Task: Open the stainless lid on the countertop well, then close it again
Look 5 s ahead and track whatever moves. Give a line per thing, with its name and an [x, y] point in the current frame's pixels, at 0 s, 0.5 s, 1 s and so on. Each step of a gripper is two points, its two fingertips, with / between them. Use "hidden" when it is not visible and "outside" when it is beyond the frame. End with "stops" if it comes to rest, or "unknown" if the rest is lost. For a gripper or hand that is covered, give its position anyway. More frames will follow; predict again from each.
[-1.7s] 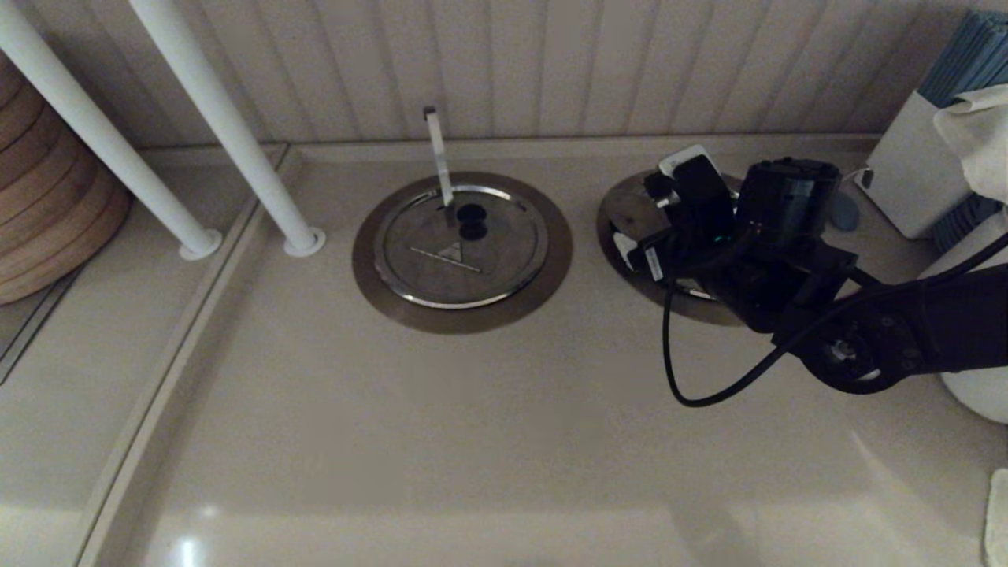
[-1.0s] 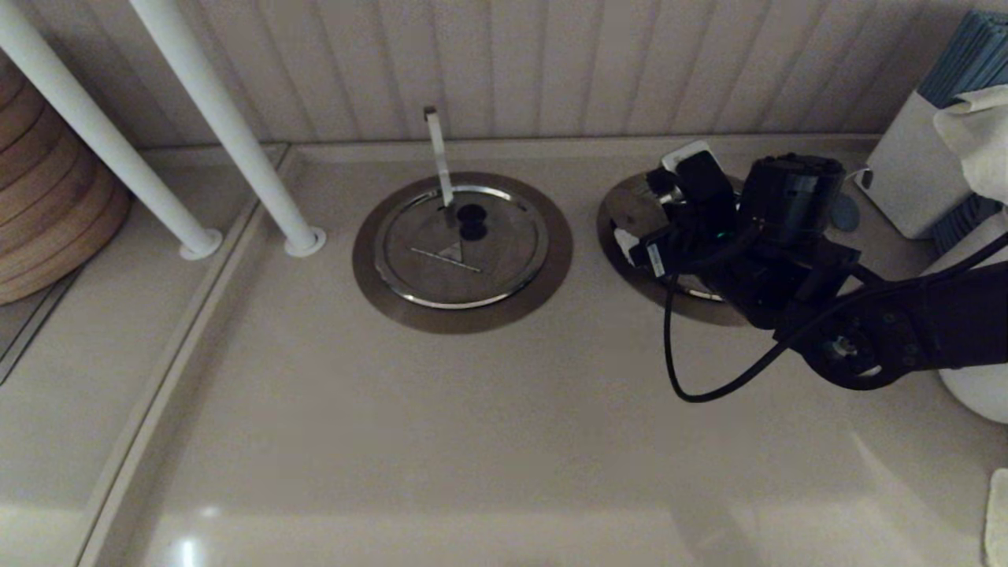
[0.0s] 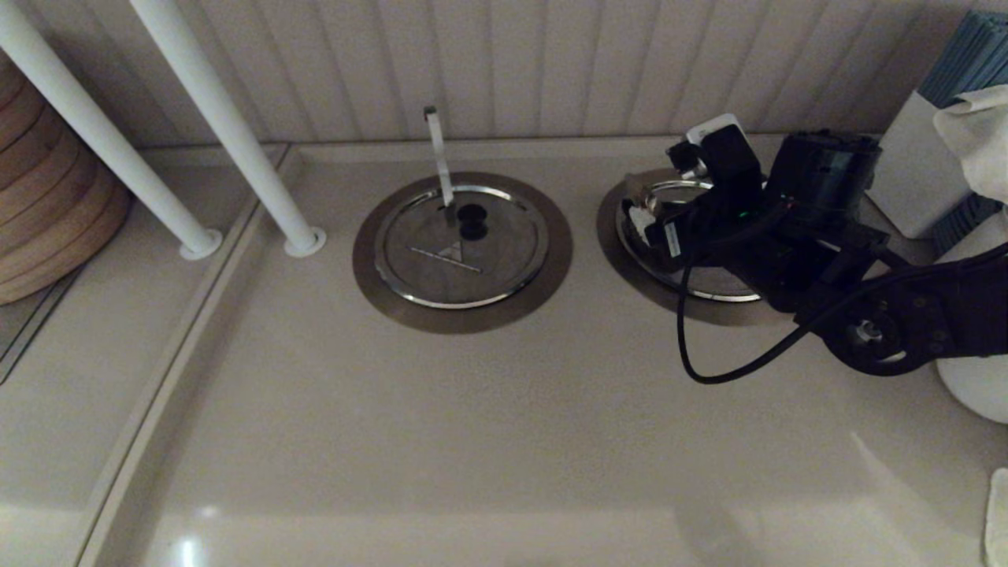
robot's right gripper: [639, 208]/[718, 173] [659, 186]/[743, 152] [677, 172]/[766, 138] [651, 191]/[736, 154] [602, 243]/[678, 200] [589, 266]/[660, 224] [604, 255]/[674, 217] [631, 228]/[704, 194] [639, 216]/[715, 182] [661, 196]/[741, 164] [679, 182]/[762, 151]

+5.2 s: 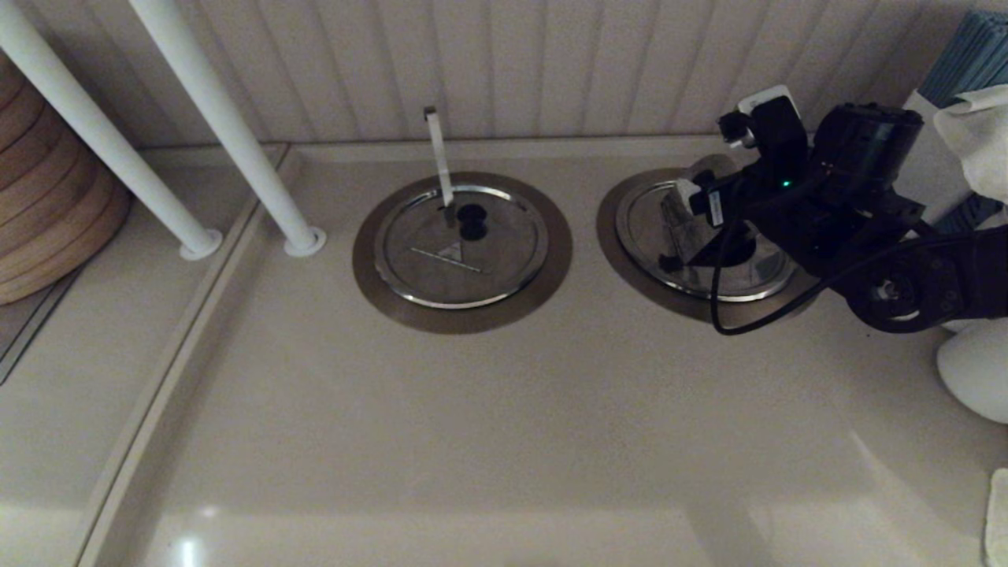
stainless ladle: hidden [810, 202] [810, 202] [810, 202] [807, 200] [799, 195] [787, 184] [781, 180] stops
robot's right gripper: [684, 179]/[768, 148] [716, 158]/[805, 128] [732, 158]/[826, 134] [747, 194]/[841, 178] [754, 224]/[841, 205] [741, 211]/[823, 196] [733, 190]/[811, 184] [722, 178]/[798, 176] [712, 174]/[787, 173] [727, 182]/[802, 179] [717, 174]/[789, 173]

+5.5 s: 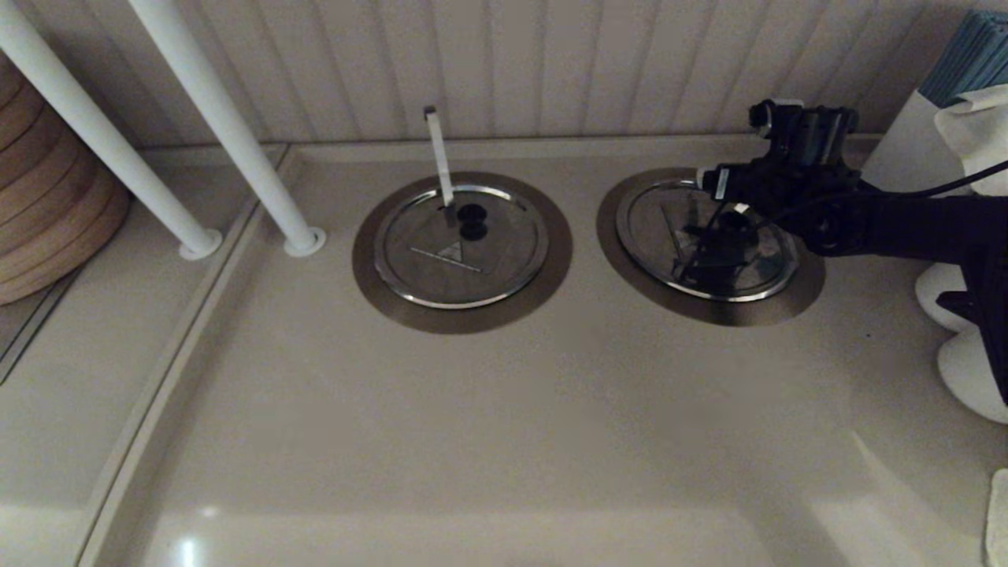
robot's right gripper: [701, 170]/[769, 171] [697, 170]/[763, 172] [700, 164]/[767, 167] [707, 176]/[775, 177] [714, 169]/[787, 169] [737, 158]/[822, 152] [805, 115]/[909, 105] outside outside outside outside

